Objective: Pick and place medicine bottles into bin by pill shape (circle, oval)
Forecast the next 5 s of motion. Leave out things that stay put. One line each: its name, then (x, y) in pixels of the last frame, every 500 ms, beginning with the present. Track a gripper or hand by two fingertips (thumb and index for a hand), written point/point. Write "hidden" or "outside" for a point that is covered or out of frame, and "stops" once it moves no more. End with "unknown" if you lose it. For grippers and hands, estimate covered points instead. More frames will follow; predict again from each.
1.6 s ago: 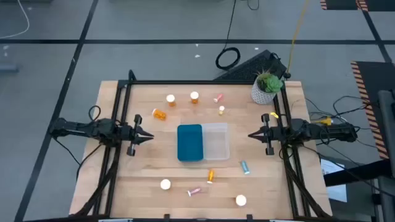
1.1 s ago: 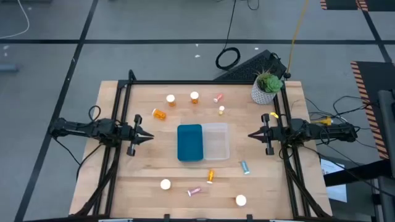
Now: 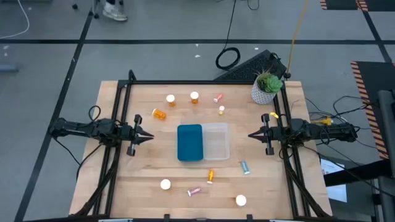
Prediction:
hand on the left: outside outside outside outside (35, 9)/(39, 12) (27, 38)/(35, 41) (20, 66)/(31, 71) (7, 97)/(21, 101) (2, 122)/(16, 124) (2, 154)/(12, 155) outside
hand on the right: outside outside outside outside (64, 21)/(73, 27) (61, 46)/(69, 50) (59, 72)/(65, 74) (31, 98)/(38, 101) (20, 120)/(27, 124) (13, 146)/(19, 153) outside
robot's left gripper: (154, 137)/(154, 139) (154, 137)/(154, 139) (154, 137)/(154, 139) (154, 137)/(154, 139) (154, 137)/(154, 139) (153, 133)/(153, 135) (153, 129)/(153, 131) (167, 128)/(167, 130) (174, 130)/(174, 132) (177, 129)/(177, 131) (177, 129)/(177, 131)
robot's right gripper: (248, 137)/(248, 137) (248, 137)/(248, 137) (248, 137)/(248, 137) (248, 137)/(248, 137) (248, 137)/(248, 137) (248, 137)/(248, 137) (248, 135)/(248, 135) (248, 135)/(248, 135) (247, 134)/(247, 134) (245, 127)/(245, 127) (236, 126)/(236, 126)

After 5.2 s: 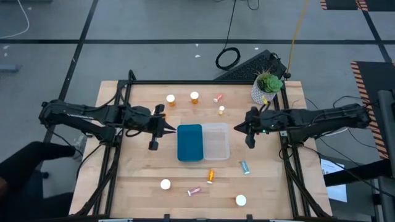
robot's left gripper: (176, 130)/(176, 132) (173, 123)/(173, 125) (161, 118)/(163, 127) (154, 110)/(156, 119) (154, 111)/(156, 121) (152, 112)/(155, 122) (150, 106)/(155, 116) (150, 108)/(155, 118) (153, 116)/(158, 125) (158, 112)/(160, 123) (159, 111)/(159, 123)

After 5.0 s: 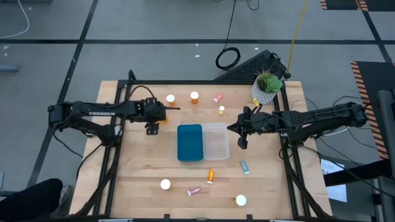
orange pill bottle with white cap: (161, 119) hidden hidden hidden hidden (160, 120) (160, 120) (163, 120) (167, 120) (179, 121) (189, 127)
robot's left gripper: (159, 111)/(159, 123) (158, 114)/(156, 126) (157, 114)/(157, 125) (157, 113)/(159, 125) (156, 112)/(158, 123) (156, 115)/(156, 126) (156, 117)/(156, 125) (156, 118)/(157, 126) (161, 115)/(162, 124) (174, 117)/(175, 126) (185, 122)/(185, 132)
robot's right gripper: (227, 128)/(227, 128) (227, 128)/(227, 128) (227, 128)/(227, 128) (227, 128)/(227, 128) (227, 130)/(227, 130) (227, 131)/(227, 131) (227, 131)/(227, 131) (226, 127)/(226, 127) (208, 130)/(208, 130) (199, 135)/(200, 128) (198, 136)/(200, 123)

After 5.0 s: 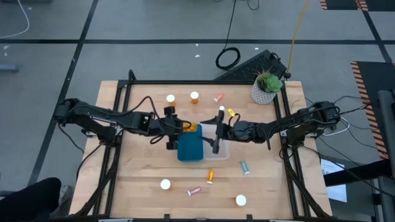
orange pill bottle with white cap: (189, 127) (193, 129) (195, 130) (195, 130) (199, 129) (204, 127) (211, 124) (219, 122) (217, 124) stops
robot's left gripper: (185, 122)/(185, 132) (189, 124)/(190, 133) (192, 125)/(192, 134) (192, 125)/(192, 134) (194, 124)/(194, 138) (188, 120)/(189, 138) (188, 117)/(191, 133) (195, 115)/(197, 133) (197, 116)/(197, 133) (197, 118)/(197, 135) (202, 118)/(202, 136)
robot's right gripper: (198, 136)/(200, 123) (197, 136)/(200, 122) (198, 135)/(200, 123) (198, 133)/(199, 125) (198, 133)/(199, 125) (199, 133)/(200, 124) (216, 128)/(217, 120) (225, 126)/(225, 118) (222, 129)/(222, 121) stops

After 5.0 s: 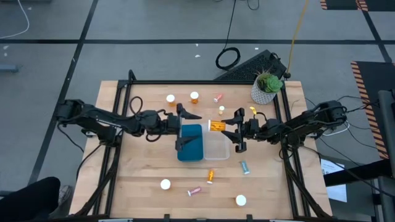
orange pill bottle with white cap: (217, 126) (217, 126) (217, 126) (217, 127) (215, 127) (204, 126) (191, 126) (187, 130) (183, 134) stops
robot's left gripper: (202, 118)/(202, 136) (205, 115)/(206, 133) (212, 118)/(213, 136) (213, 122)/(213, 134) (213, 123)/(213, 134) (201, 120)/(201, 131) (185, 121)/(187, 131) (184, 128)/(186, 136) (184, 128)/(185, 137) (185, 127)/(186, 137) (184, 118)/(186, 127)

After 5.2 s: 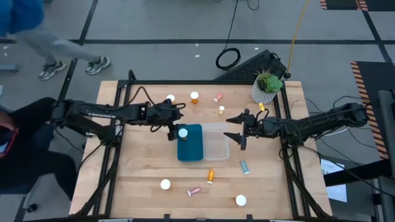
hand on the left: outside outside (19, 147)/(29, 151) (22, 142)/(32, 145) (24, 131)/(34, 134) (26, 119)/(34, 123) (22, 112)/(31, 115) (19, 105)/(28, 108) (14, 85)/(22, 88) (9, 62)/(16, 66) (6, 44)/(13, 48)
hand on the right: outside outside (18, 123)/(27, 123) (6, 108)/(13, 112) outside outside outside (2, 48)/(0, 58) (13, 52)/(15, 59) (29, 58)/(35, 63) (37, 54)/(44, 57)
robot's left gripper: (183, 115)/(185, 124) (182, 107)/(184, 115) (178, 106)/(181, 114) (178, 111)/(180, 118) stops
robot's right gripper: (224, 132)/(226, 120) (223, 132)/(226, 121) (208, 117)/(213, 106) (195, 104)/(199, 93) (193, 100)/(198, 89) (193, 99)/(198, 89) (192, 101)/(197, 91) stops

